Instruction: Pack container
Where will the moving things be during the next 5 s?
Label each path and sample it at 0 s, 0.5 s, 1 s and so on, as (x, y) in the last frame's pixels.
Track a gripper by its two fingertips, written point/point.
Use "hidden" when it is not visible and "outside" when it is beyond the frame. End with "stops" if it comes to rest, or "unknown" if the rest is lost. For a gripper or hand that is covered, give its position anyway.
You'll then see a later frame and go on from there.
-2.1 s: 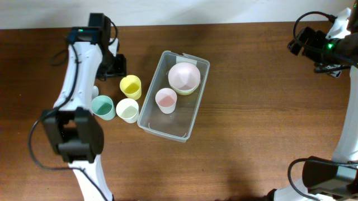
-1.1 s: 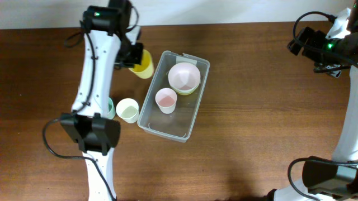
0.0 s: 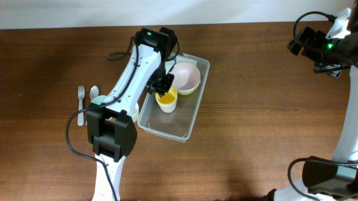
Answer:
teal cup: (103, 108) hidden hidden (103, 108) (103, 108) (103, 107) (105, 92) (138, 84) (176, 98) (182, 107) (181, 109)
robot's left gripper: (153, 92)/(161, 95) (117, 81)/(128, 82) (82, 113)/(99, 108) (84, 114)/(100, 107) (86, 112)/(101, 105) (87, 110)/(98, 105) (86, 96)/(87, 96) (132, 83)/(133, 83) (174, 97)/(174, 97) (173, 100)/(175, 101) (169, 100)/(174, 102)

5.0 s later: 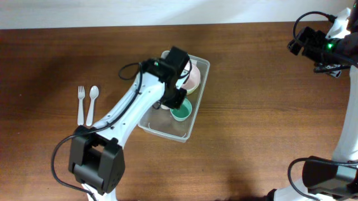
pale cream cup: hidden (128, 111) (128, 111) (125, 102) (150, 82) (179, 99) (181, 108) stops
robot's left gripper: (169, 100)/(174, 103) (116, 81)/(135, 83) (108, 107)/(122, 104) (117, 104)/(117, 104) (147, 78)/(147, 78) (174, 97)/(174, 97) (169, 99)/(178, 102) (118, 84)/(134, 87) (58, 92)/(75, 87) (65, 113)/(80, 107) (73, 109)/(84, 106)

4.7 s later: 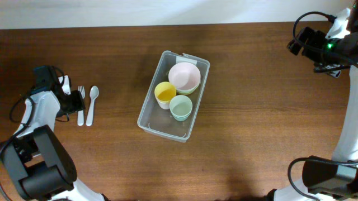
white plastic fork: (81, 106) (81, 106) (81, 106) (85, 83) (135, 86) (157, 102) (164, 114) stops
robot's left gripper: (67, 108)/(82, 104) (74, 108)/(85, 105) (79, 105)/(82, 105) (81, 88)/(84, 88) (135, 84)/(138, 85) (159, 93)/(159, 93) (136, 87)/(138, 87) (113, 94)/(118, 94) (105, 95)/(117, 94) (90, 104)/(101, 102) (93, 102)/(94, 102)

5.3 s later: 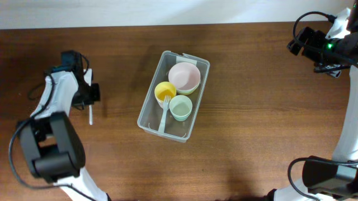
white plastic fork: (164, 114) (164, 114) (164, 114) (169, 116) (171, 121) stops
white plastic spoon: (91, 103) (135, 94) hidden (164, 131) stops
robot's left gripper: (90, 100)/(92, 100) (137, 90)/(138, 90) (166, 112)/(166, 113) (170, 116)/(170, 120) (170, 107)/(169, 121) (89, 59)/(122, 70) (52, 70)/(88, 66) stops
robot's right gripper: (288, 46)/(315, 62) (288, 46)/(315, 62) (288, 46)/(315, 62) (288, 46)/(315, 62) (288, 46)/(315, 62) (288, 46)/(315, 62) (288, 46)/(315, 62) (288, 46)/(315, 62) (292, 51)/(327, 62) (289, 82)/(323, 89) (265, 123)/(294, 129)

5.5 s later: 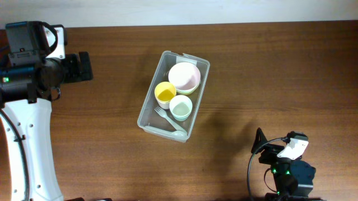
robot's left gripper: (53, 69)/(88, 65) (53, 69)/(88, 65) (53, 70)/(89, 66) (65, 51)/(102, 55) (81, 104)/(115, 109) (92, 129)/(122, 133) (95, 128)/(125, 132) stops

